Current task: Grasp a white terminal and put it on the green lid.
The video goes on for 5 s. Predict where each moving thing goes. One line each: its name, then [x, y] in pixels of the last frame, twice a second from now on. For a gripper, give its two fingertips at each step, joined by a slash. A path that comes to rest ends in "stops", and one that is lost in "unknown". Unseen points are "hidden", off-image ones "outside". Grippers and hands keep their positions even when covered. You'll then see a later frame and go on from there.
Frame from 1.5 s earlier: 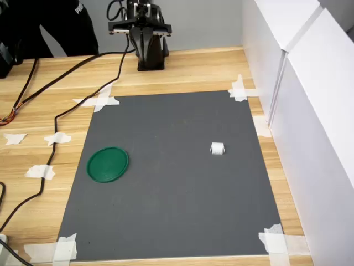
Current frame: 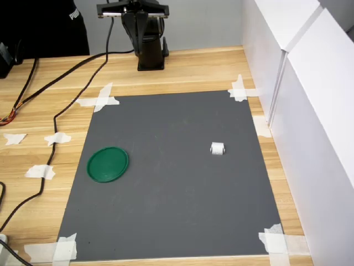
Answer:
white terminal block: [217, 149] [217, 149] [217, 149] [217, 149] [217, 149] [217, 149] [217, 149] [217, 149] [217, 148] [210, 139] [171, 111]
gripper: [139, 54]/[139, 54] [140, 59]/[140, 59] [164, 67]/[164, 67] [200, 84]/[193, 93] [224, 92]/[207, 113] [229, 110]/[211, 133] [226, 126]/[209, 148] [225, 135]/[210, 157] [224, 139]/[210, 159] [219, 136]/[211, 147] [173, 103]/[159, 113]

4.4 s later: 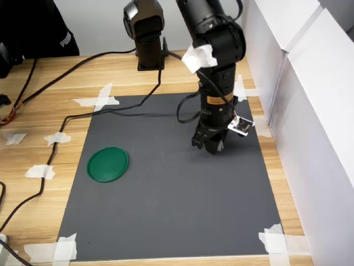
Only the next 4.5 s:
white terminal block: [216, 146] [186, 111] [111, 114] [98, 140] [102, 153] [105, 158] [107, 161] stops
gripper: [220, 140]/[212, 152] [190, 106]/[178, 117] [114, 106]/[94, 114] [108, 141]/[90, 149] [112, 149]/[96, 158] [112, 152]/[94, 162] [111, 141]/[81, 154] [98, 85]/[96, 85] [117, 77]/[117, 77] [118, 64]/[118, 64]

